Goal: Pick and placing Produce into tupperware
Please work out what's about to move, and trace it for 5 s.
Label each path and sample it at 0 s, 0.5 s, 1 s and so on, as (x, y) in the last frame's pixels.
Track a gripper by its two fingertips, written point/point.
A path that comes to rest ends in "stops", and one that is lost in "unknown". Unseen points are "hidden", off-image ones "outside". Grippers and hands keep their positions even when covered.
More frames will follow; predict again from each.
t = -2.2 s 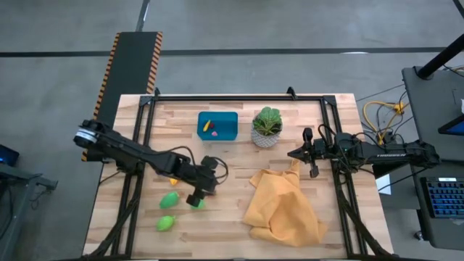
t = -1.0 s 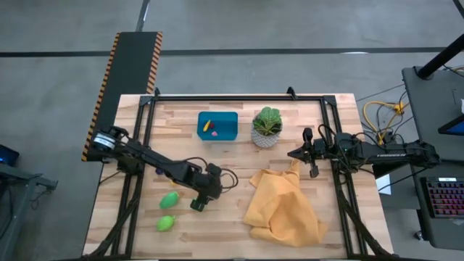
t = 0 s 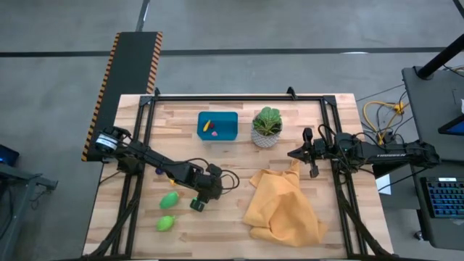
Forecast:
robot's left gripper: (217, 191)/(215, 197) (217, 192)/(215, 195) (216, 193)/(216, 193) (216, 193)/(216, 193) (216, 193)/(216, 193) (212, 180)/(212, 184) (203, 173)/(207, 186) (200, 176)/(206, 187) (199, 178)/(204, 189) (200, 180)/(203, 190) (201, 182)/(202, 187)

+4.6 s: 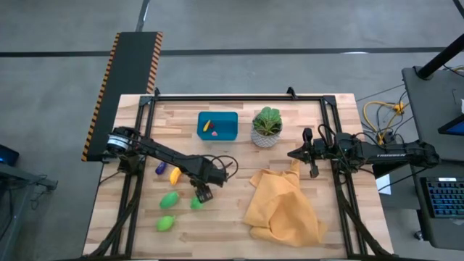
red toy fruit: hidden hidden hidden hidden (217, 183) (208, 175) (199, 168) (203, 152) (208, 136) (213, 120) hidden
robot's left gripper: (200, 181)/(203, 189) (201, 182)/(202, 187) (202, 182)/(201, 187) (209, 182)/(207, 188) (221, 181)/(218, 187) (211, 171)/(209, 177) (202, 163)/(200, 170) (206, 149)/(206, 156) (208, 120)/(210, 125) (212, 115)/(215, 119) (208, 115)/(211, 119)

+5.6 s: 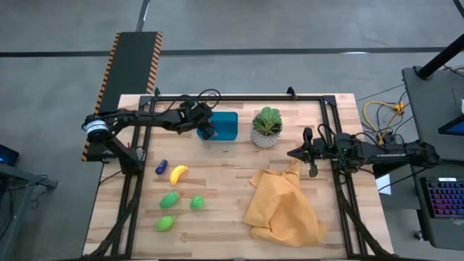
robot's left gripper: (204, 114)/(207, 118) (205, 117)/(208, 121) (204, 116)/(208, 121) (204, 115)/(208, 122) (208, 113)/(213, 121) (213, 141)/(211, 153) (206, 147)/(203, 159) (216, 148)/(213, 160) (223, 146)/(223, 159) (208, 143)/(213, 157) (188, 147)/(196, 158)

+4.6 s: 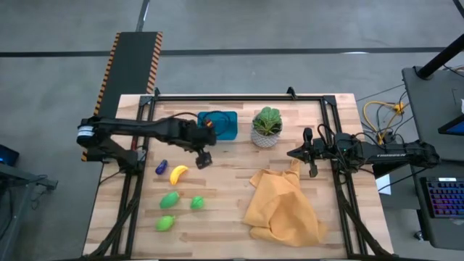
robot's left gripper: (203, 140)/(208, 154) (184, 149)/(192, 160) (176, 159)/(186, 169) (177, 167)/(187, 177) (175, 170)/(184, 181) (175, 171)/(183, 181) (177, 174)/(180, 179) (177, 173)/(180, 178) (180, 170)/(183, 175) (201, 169)/(202, 174) (216, 164)/(216, 170)

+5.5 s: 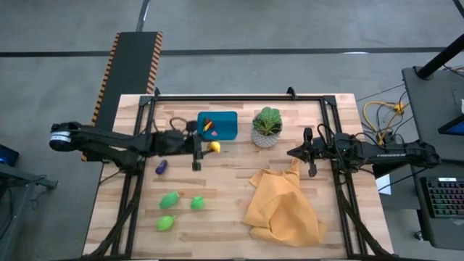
yellow toy banana: (214, 146) (213, 131) (212, 119) (210, 118) (209, 117) (209, 122) (210, 129) stops
robot's left gripper: (215, 140)/(216, 146) (212, 119)/(214, 124) (212, 114)/(213, 118) (209, 113)/(211, 118) (208, 112)/(210, 117) (207, 111)/(210, 117) (211, 114)/(214, 120) (211, 144)/(206, 152) (204, 161)/(200, 170) (188, 140)/(190, 149) (173, 146)/(177, 151)

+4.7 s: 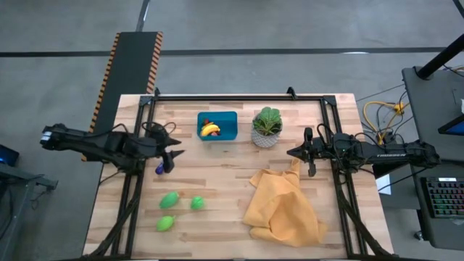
purple toy eggplant: (161, 167) (161, 167) (161, 167) hidden hidden hidden hidden hidden hidden hidden (212, 155)
robot's left gripper: (182, 142)/(184, 149) (162, 150)/(169, 155) (157, 157)/(163, 162) (161, 163)/(167, 168) (158, 166)/(164, 171) (161, 167)/(166, 173) (162, 167)/(165, 172) (162, 166)/(164, 170) (165, 162)/(167, 166) (192, 162)/(193, 168) (212, 151)/(212, 157)

